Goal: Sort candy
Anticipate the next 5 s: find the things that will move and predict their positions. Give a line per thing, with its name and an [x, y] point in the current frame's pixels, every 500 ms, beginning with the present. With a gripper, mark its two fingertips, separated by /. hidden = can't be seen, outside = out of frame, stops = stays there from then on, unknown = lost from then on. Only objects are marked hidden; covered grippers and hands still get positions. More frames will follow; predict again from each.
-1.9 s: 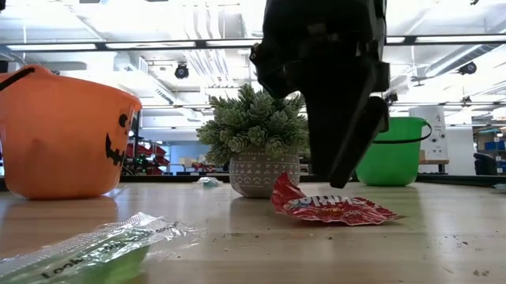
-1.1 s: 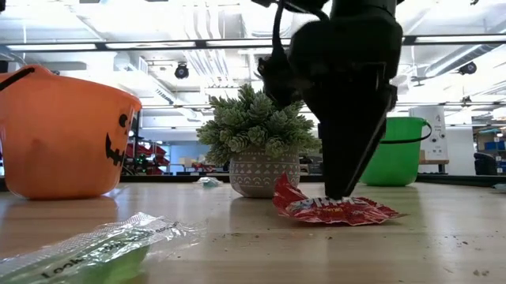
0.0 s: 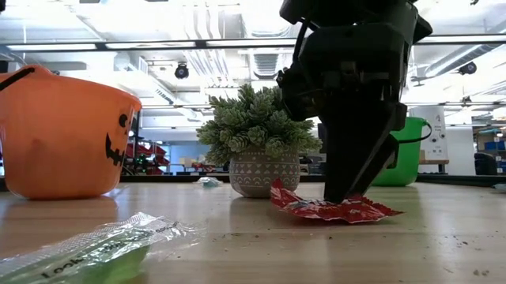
red Skittles packet: [331, 207] [342, 206] [368, 209] [330, 105] [293, 1] hidden hidden hidden hidden hidden [195, 6]
robot's right gripper: [365, 220]/[370, 230] [381, 225]/[381, 225] [366, 142]/[366, 142] [345, 47]/[345, 48] outside outside outside outside outside outside outside

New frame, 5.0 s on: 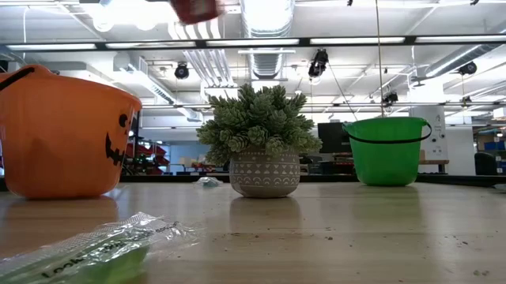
robot's right gripper: outside outside [309, 20]/[316, 33] [372, 54]/[389, 59] [427, 102]/[452, 100] [467, 127]/[497, 126] [489, 149]/outside [504, 160]/outside outside outside outside

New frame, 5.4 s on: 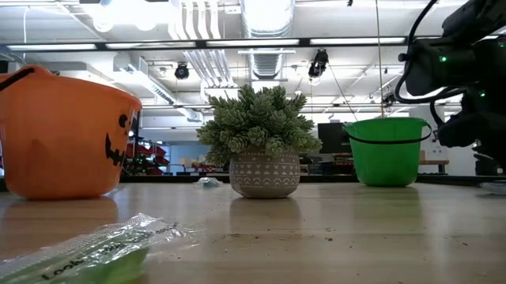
silvery wrapped candy: [500, 188] [479, 168] [435, 132] [389, 96] [377, 108] hidden hidden hidden hidden hidden hidden
robot's left gripper: outside outside outside outside outside outside [121, 18]/[115, 12] [148, 38]/[152, 33] [181, 79]/[189, 73] [207, 111]/[218, 105] [209, 133]/[221, 128]
robot's right gripper: outside outside [437, 112]/[437, 112] [395, 96]/[395, 96] [378, 112]/[379, 113] [376, 122]/[385, 124] [348, 88]/[358, 94] [336, 68]/[346, 75] [334, 64]/[345, 72] [340, 66]/[350, 73] [348, 67]/[355, 74]

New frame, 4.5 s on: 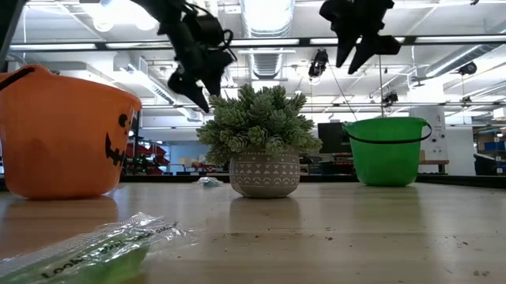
robot's left gripper: [206, 109]/[217, 103] [209, 132]/[221, 127] [207, 147]/[220, 143] [196, 166]/[208, 163] [203, 168]/[216, 164] [202, 182]/[215, 179] [201, 188]/[209, 187] [202, 178]/[202, 178] [190, 117]/[190, 117] [136, 27]/[136, 27] outside

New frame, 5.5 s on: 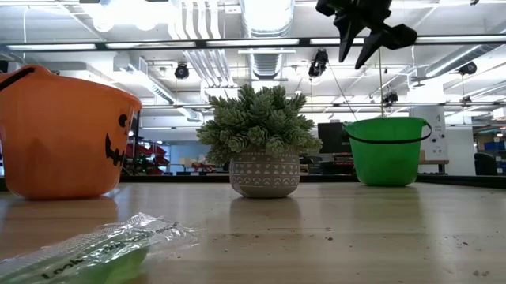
robot's right gripper: [344, 59]/[356, 66] [339, 68]/[353, 74] [344, 57]/[357, 65] [349, 42]/[362, 51] [394, 10]/[407, 22] outside outside outside outside outside outside

